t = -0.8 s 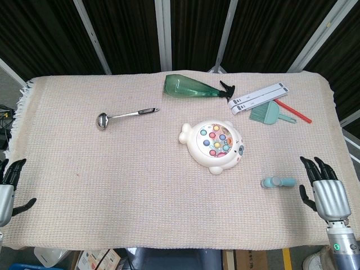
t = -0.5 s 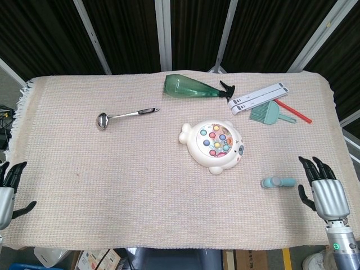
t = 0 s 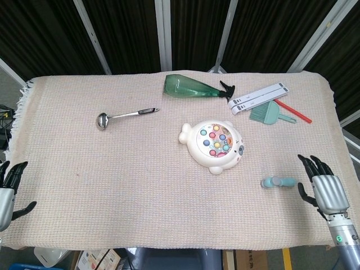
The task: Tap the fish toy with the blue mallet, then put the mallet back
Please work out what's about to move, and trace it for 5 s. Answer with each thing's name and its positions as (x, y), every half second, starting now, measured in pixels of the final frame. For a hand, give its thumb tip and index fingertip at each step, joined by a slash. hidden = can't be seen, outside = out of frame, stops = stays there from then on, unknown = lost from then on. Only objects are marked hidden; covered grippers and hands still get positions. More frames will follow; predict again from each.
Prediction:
blue toy mallet: (278, 182) (278, 182) (278, 182) (278, 182) (278, 182) (278, 182) (277, 181) (276, 177) (263, 164) (242, 145) (236, 141)
left robot hand: (35, 202)/(27, 163) (40, 203)/(34, 163) (43, 202)/(40, 164) (45, 202)/(43, 164) (45, 203)/(44, 165) (45, 204)/(44, 165) (45, 204)/(44, 165) (47, 203)/(46, 165) (50, 201)/(49, 164) (52, 202)/(52, 164) (53, 200)/(54, 163)
right robot hand: (300, 183)/(299, 155) (286, 185)/(281, 161) (281, 189)/(277, 167) (279, 190)/(275, 170) (276, 189)/(272, 174) (276, 187)/(272, 176) (276, 185)/(273, 175) (274, 181)/(272, 172) (261, 168)/(257, 158) (244, 150)/(238, 139) (237, 146)/(231, 135)

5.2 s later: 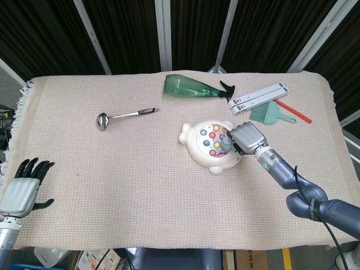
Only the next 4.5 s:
blue toy mallet: (233, 140) (231, 140) (225, 138) (225, 138) (246, 140) (266, 145) (273, 149) (275, 152) (276, 154) (276, 156)
right robot hand: (235, 145)/(228, 134) (233, 145)/(226, 133) (227, 143)/(220, 132) (227, 143)/(219, 132) (247, 144)/(242, 133) (265, 149)/(264, 138) (272, 154)/(271, 143) (274, 157)/(273, 145) (274, 163)/(271, 147) (277, 163)/(274, 136)

